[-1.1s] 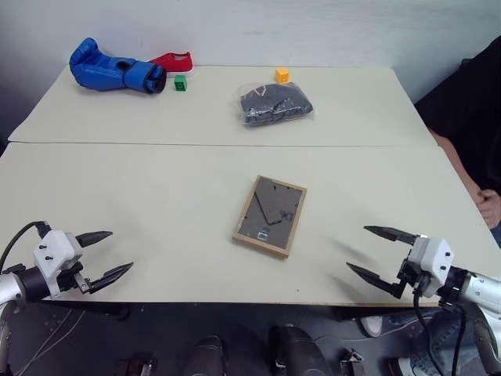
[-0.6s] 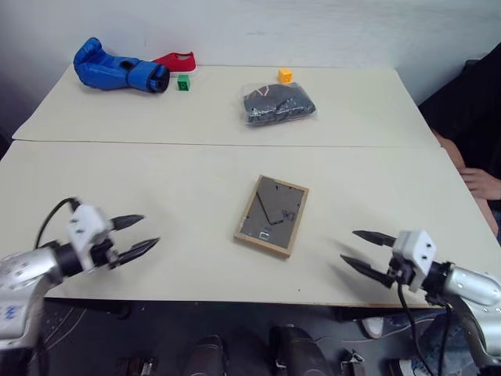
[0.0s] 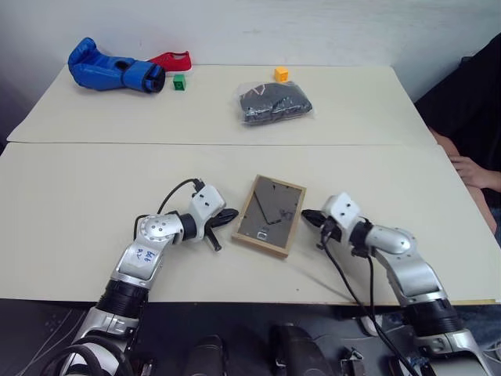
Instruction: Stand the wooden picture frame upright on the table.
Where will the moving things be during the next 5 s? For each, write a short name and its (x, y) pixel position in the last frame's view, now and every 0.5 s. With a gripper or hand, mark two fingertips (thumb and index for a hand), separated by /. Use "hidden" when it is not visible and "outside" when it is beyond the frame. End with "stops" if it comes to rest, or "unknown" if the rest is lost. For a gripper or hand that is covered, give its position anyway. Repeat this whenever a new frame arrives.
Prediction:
wooden picture frame: (269, 215) (259, 222) (251, 228) (253, 228) (255, 227) (247, 223) (228, 209) (243, 212) (243, 213) (242, 215) (237, 215)
left gripper: (237, 211)/(239, 212) (225, 220)/(226, 223) (207, 233)/(209, 234) (214, 244)/(219, 242) (242, 244)/(248, 238) (250, 244)/(256, 242) (233, 238)/(237, 236) (242, 243)/(246, 241) (244, 242)/(248, 240) (242, 244)/(246, 242) (235, 242)/(240, 239)
right gripper: (301, 211)/(301, 213) (288, 213)/(288, 216) (289, 228)/(289, 230) (291, 238)/(291, 240) (284, 235)/(284, 237) (285, 233)/(285, 239) (300, 211)/(296, 232) (249, 198)/(244, 236) (243, 208)/(238, 254) (258, 199)/(254, 243) (271, 185)/(269, 224)
human hand: (449, 158)/(452, 164) (448, 158)/(452, 165) (449, 160)/(452, 166) outside outside (490, 161)/(496, 174) (492, 206)/(495, 219) (481, 195)/(485, 209) outside outside outside

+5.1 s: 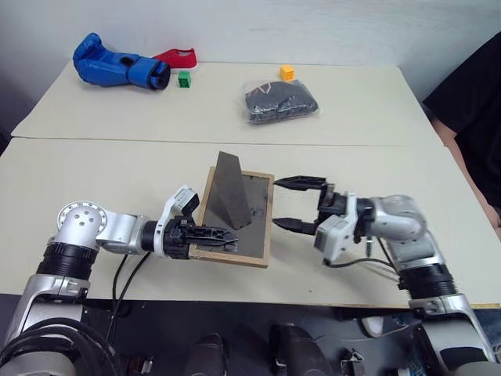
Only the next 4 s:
wooden picture frame: (236, 215) (241, 225) (247, 222) (230, 225) (238, 223) (294, 154) (316, 139) (326, 142) (335, 145)
left gripper: (234, 241)/(239, 239) (241, 249)/(246, 247) (247, 241)/(253, 237) (225, 245)/(230, 240) (208, 237)/(209, 220) (164, 198)/(173, 208) (163, 186)/(176, 208) (176, 186)/(189, 213) (186, 186)/(200, 217)
right gripper: (273, 183)/(272, 220) (259, 189)/(259, 213) (265, 187)/(265, 203) (250, 190)/(252, 206) (261, 191)/(261, 207) (306, 162)/(296, 177) (320, 159)/(305, 175) (324, 165)/(305, 181) (326, 173)/(303, 187)

